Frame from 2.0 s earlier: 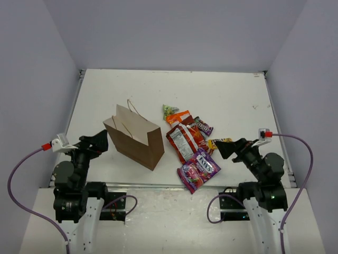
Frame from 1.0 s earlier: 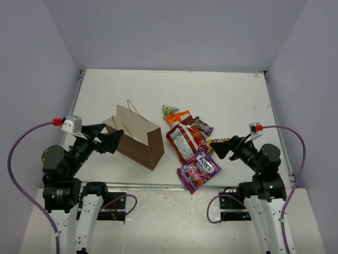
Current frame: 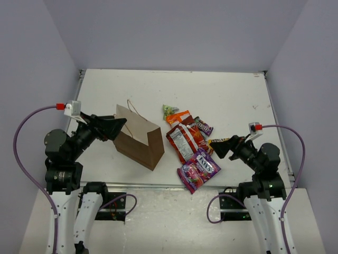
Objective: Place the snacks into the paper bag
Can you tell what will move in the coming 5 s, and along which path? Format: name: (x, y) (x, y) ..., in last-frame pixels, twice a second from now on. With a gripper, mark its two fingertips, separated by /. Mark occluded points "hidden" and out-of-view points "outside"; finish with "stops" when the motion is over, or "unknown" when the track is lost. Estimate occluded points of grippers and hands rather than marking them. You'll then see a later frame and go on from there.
brown paper bag: (135, 138) (135, 138) (135, 138) (135, 138) (136, 142) (138, 128) (147, 115) (156, 104) (152, 102) (147, 102) (147, 102)
robot's left gripper: (113, 115)/(125, 118) (115, 115)/(125, 116) (116, 117)/(125, 117) (124, 118)/(124, 118) (129, 108)/(129, 108) (134, 88)/(134, 88) (142, 81)/(142, 81) (148, 72)/(148, 72) (144, 70)/(144, 72) (134, 71)/(136, 72) (118, 68)/(124, 68)
robot's right gripper: (211, 143)/(223, 141) (211, 143)/(223, 141) (211, 143)/(223, 141) (211, 143)/(223, 141) (211, 142)/(223, 141) (209, 138)/(221, 138) (209, 132)/(221, 133) (209, 130)/(221, 129) stops

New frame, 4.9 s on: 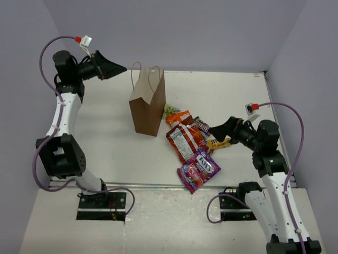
purple Fox's candy bag: (199, 170) (199, 170) (199, 170) (199, 170) (197, 170) (201, 151) (199, 130) (175, 105) (157, 86) (149, 72) (145, 61)
robot's left gripper: (121, 69)/(126, 68) (87, 91)/(106, 90) (94, 120)/(111, 116) stops
robot's right gripper: (209, 129)/(222, 129) (199, 131)/(213, 133) (197, 138)/(213, 139) (201, 153)/(215, 158) (206, 161)/(206, 161) (206, 145)/(206, 145) (199, 126)/(199, 126) (175, 97)/(175, 97) (152, 70)/(152, 70) (144, 53)/(144, 53) (141, 50)/(142, 50)

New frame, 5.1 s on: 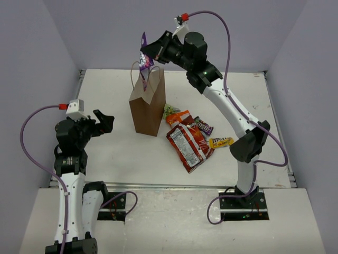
purple Fox's candy bag: (146, 61) (146, 84) (146, 99) stops
red Doritos bag: (189, 145) (189, 145) (189, 145) (189, 145) (189, 145) (189, 145) (188, 144) (190, 128) (174, 99) (162, 85) (151, 75)
robot's right gripper: (142, 49)/(142, 49) (141, 54)/(144, 55) (143, 46)/(147, 47) (170, 94)/(183, 93) (201, 143)/(215, 148) (201, 152)/(212, 162) (202, 153)/(202, 153) (203, 127)/(203, 127) (191, 98)/(192, 98) (167, 60)/(167, 60) (160, 59)/(160, 59)

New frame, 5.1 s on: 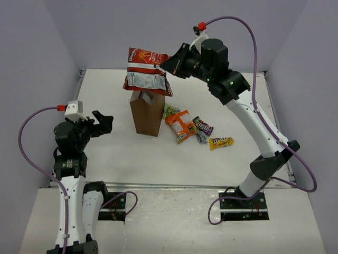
red Doritos bag: (148, 72) (159, 70) (158, 70) (152, 78) (146, 87) (145, 94) (149, 96) stops
robot's right gripper: (162, 64)/(162, 64) (170, 60)/(171, 60) (168, 60)/(168, 60) (166, 67)/(166, 67) (155, 68)/(161, 70) (155, 60)/(166, 64) (190, 122)/(202, 126) (187, 135)/(200, 140) (195, 136)/(209, 139) (199, 132)/(213, 135) (204, 139)/(204, 139)

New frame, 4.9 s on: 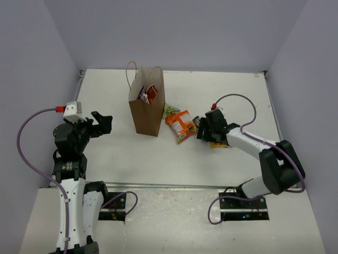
small silver snack packet: (203, 134) (202, 123) (160, 91) (138, 83) (145, 97) hidden hidden hidden hidden hidden hidden
yellow M&M's packet: (222, 143) (222, 143) (222, 143) (222, 143) (222, 143) (222, 143) (222, 143) (222, 143) (216, 141) (191, 128) (156, 101)
dark purple M&M's packet: (203, 125) (209, 120) stops
robot's right gripper: (199, 136)/(212, 139) (201, 132)/(201, 132) (159, 102)/(159, 102) (135, 88)/(136, 88) (132, 88)/(148, 89) (189, 119)/(204, 120) (215, 133)/(226, 146) (226, 132)/(233, 148) (229, 139)/(230, 140) (198, 112)/(199, 113) (154, 84)/(155, 84)

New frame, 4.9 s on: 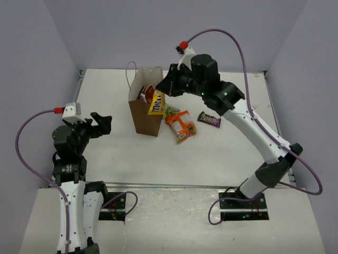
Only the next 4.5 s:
yellow M&M's packet: (157, 102) (148, 90) (151, 102) stops
dark purple M&M's packet: (209, 120) (209, 120) (209, 120) (209, 120) (209, 120) (209, 119) (208, 119) (209, 120) (209, 120) (197, 108)
robot's left gripper: (92, 119)/(110, 116) (92, 119)/(110, 116) (93, 119)/(111, 117) (92, 103)/(112, 108) (96, 66)/(115, 72) (104, 71)/(122, 72) (102, 77)/(120, 79) (100, 84)/(119, 85) (100, 88)/(119, 88) (102, 91)/(120, 92)
robot's right gripper: (158, 86)/(159, 86) (145, 74)/(146, 74) (137, 66)/(153, 61) (206, 91)/(221, 94) (213, 118)/(223, 129) (212, 113)/(218, 123) (213, 114)/(217, 120) (206, 108)/(211, 115) (204, 119)/(212, 126) (207, 118)/(207, 118)

